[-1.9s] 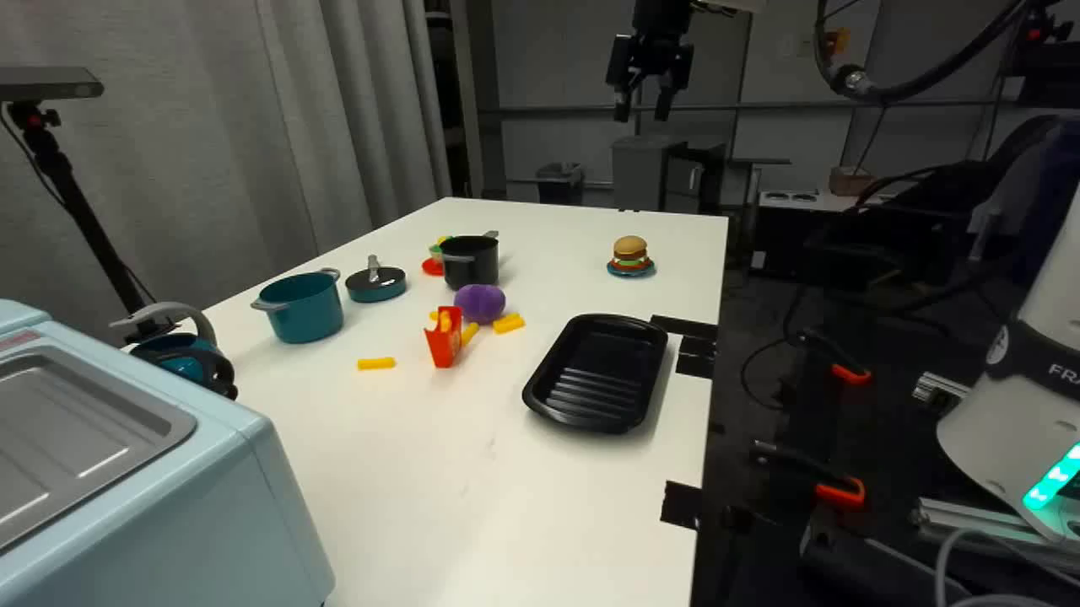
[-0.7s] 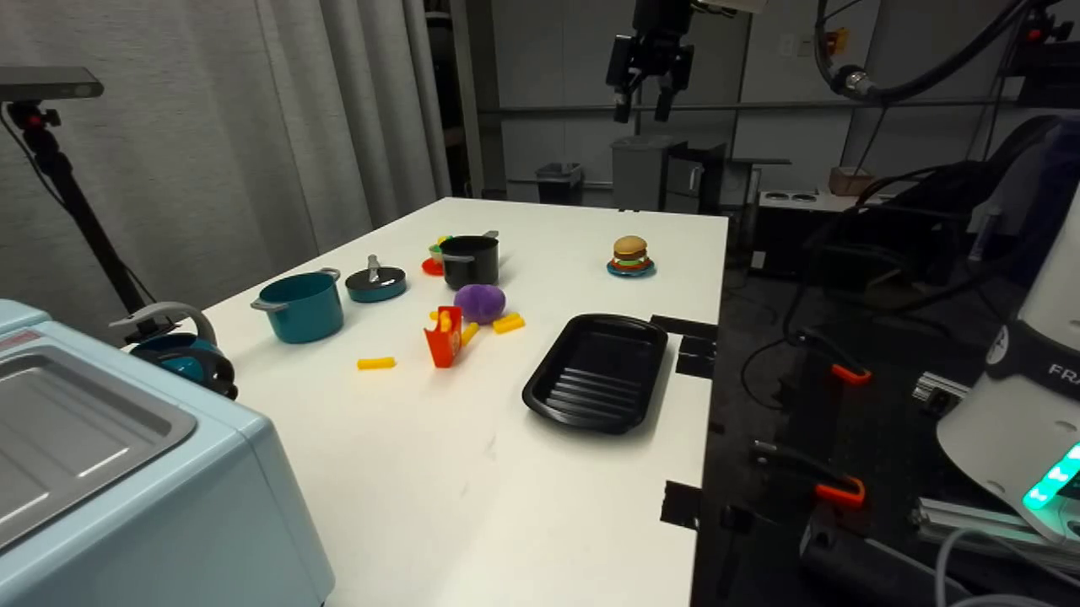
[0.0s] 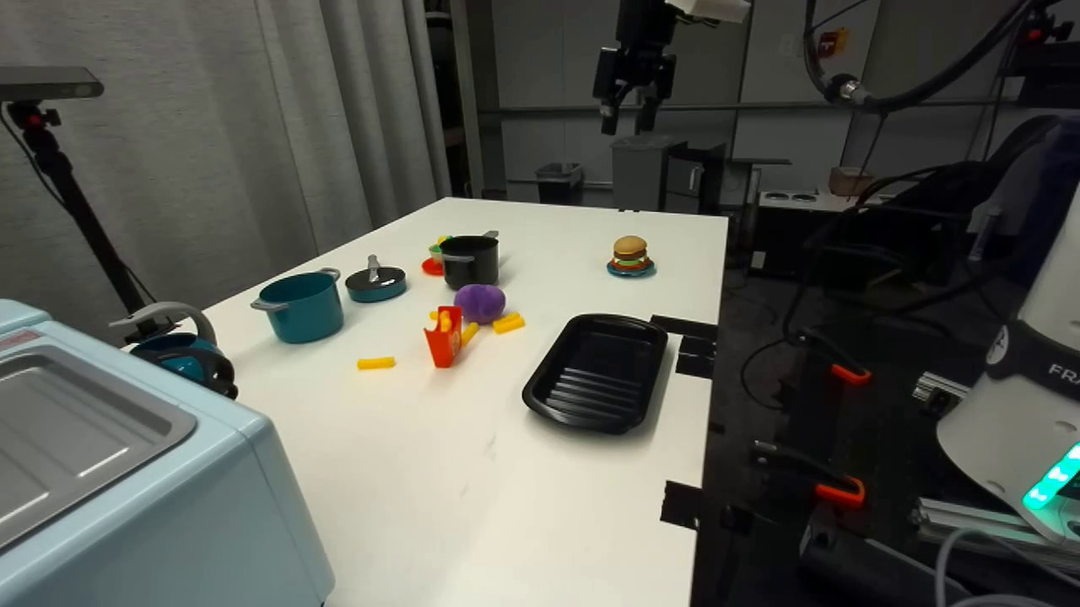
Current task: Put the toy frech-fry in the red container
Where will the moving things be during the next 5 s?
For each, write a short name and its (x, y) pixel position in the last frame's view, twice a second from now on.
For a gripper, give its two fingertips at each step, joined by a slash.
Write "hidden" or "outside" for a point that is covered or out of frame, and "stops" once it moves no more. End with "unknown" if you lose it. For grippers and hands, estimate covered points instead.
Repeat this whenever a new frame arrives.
gripper: (645, 130)/(610, 134) (608, 154)/(574, 159) (597, 193)/(569, 204) (594, 198)/(568, 210) (586, 210)/(562, 224) (556, 237)/(539, 256) (541, 253)/(530, 273) (532, 290)/(526, 311) (513, 311)/(511, 336) (501, 301)/(504, 329) (490, 308)/(493, 339)

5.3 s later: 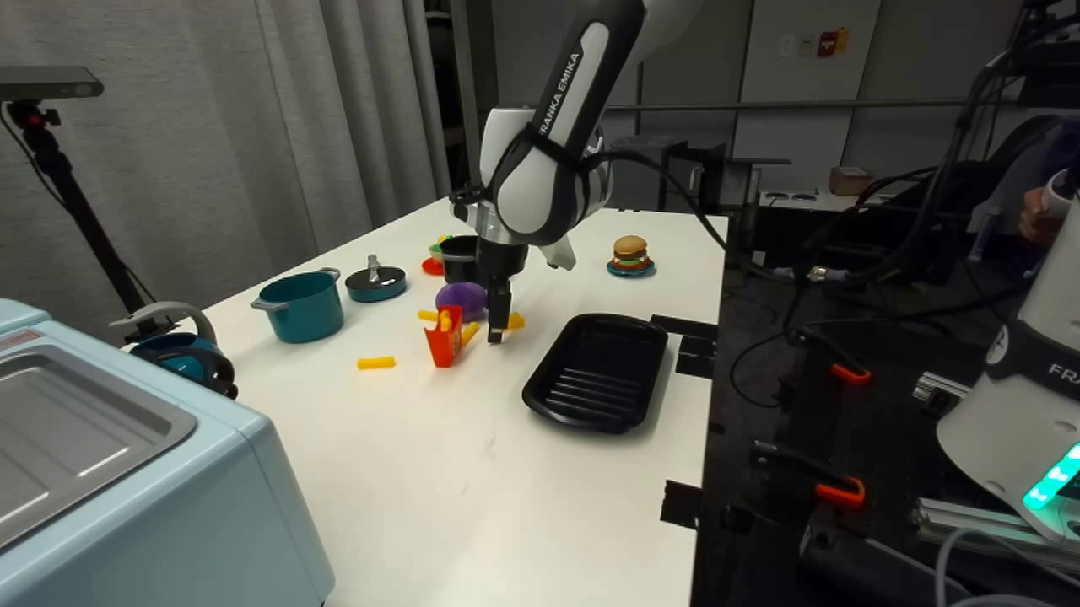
yellow toy french fry: (508, 324) (509, 323) (511, 321) (505, 316) (482, 309) (459, 302) (442, 305) (442, 315) (441, 298) (443, 293) (443, 311)
gripper: (491, 309)/(494, 340) (496, 312)/(497, 339) (497, 318)/(497, 328) (501, 311)/(500, 321) (476, 293)/(474, 302) (445, 299)/(440, 306) (426, 300)/(420, 306) (423, 317)/(417, 324) (426, 288)/(420, 295) (427, 280)/(422, 286) (428, 316)/(422, 322)

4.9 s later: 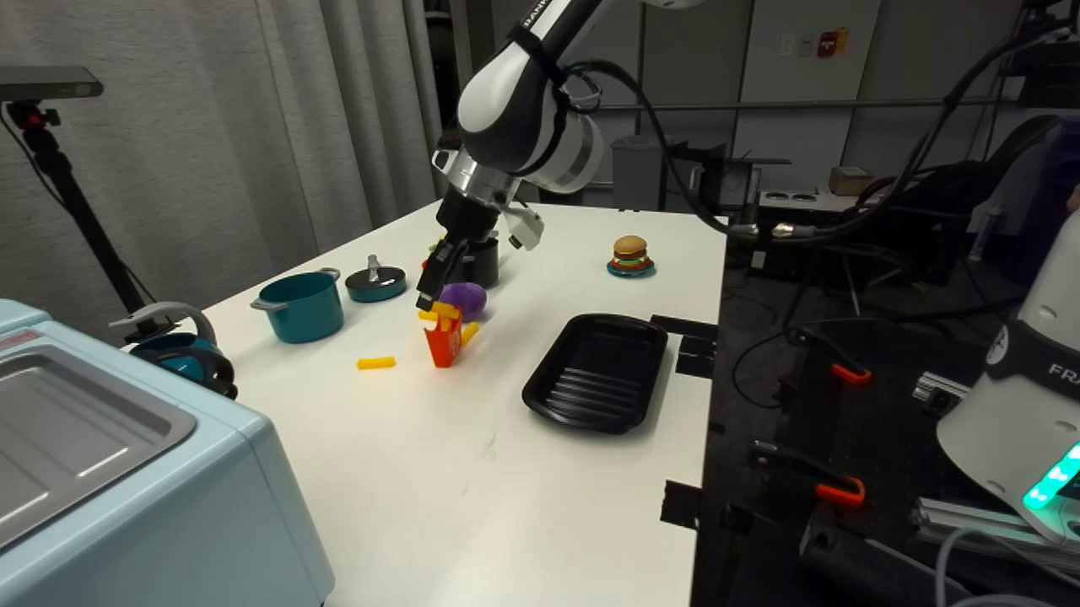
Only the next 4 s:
yellow toy french fry: (444, 310) (440, 314) (435, 317) (424, 325) (408, 336) stops
gripper: (428, 304)/(423, 310) (419, 322)/(413, 328) (417, 314)/(411, 321) (419, 313)/(413, 321) (427, 311)/(412, 329) (428, 308)/(412, 328) stops

